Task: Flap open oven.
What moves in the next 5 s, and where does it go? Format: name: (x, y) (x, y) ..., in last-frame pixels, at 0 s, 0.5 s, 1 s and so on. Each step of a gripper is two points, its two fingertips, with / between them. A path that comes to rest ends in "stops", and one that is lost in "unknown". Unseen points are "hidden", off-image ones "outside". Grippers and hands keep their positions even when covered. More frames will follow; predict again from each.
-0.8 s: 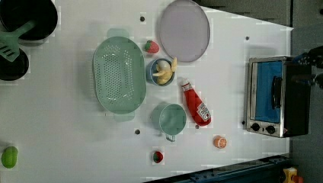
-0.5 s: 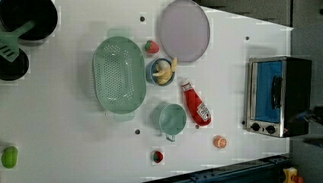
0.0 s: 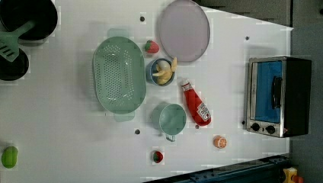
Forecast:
blue oven door with black handle: (269, 92) (269, 92) (269, 92) (269, 92) (269, 92) (269, 92) (268, 92) (264, 92) (253, 91) (241, 90) (240, 90)
black robot gripper: outside (302, 115)/(304, 118) (300, 104)/(301, 107) (294, 96)/(294, 99) (284, 94)/(284, 96) (277, 92)/(277, 95) (274, 92)/(274, 95) (264, 93)/(264, 95) (248, 92)/(248, 95) (233, 91)/(233, 94) (230, 87)/(230, 90)

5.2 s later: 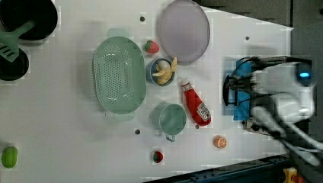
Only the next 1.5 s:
black robot gripper: (228, 83)/(228, 86) (282, 78)/(284, 82) outside (310, 89)/(313, 95)

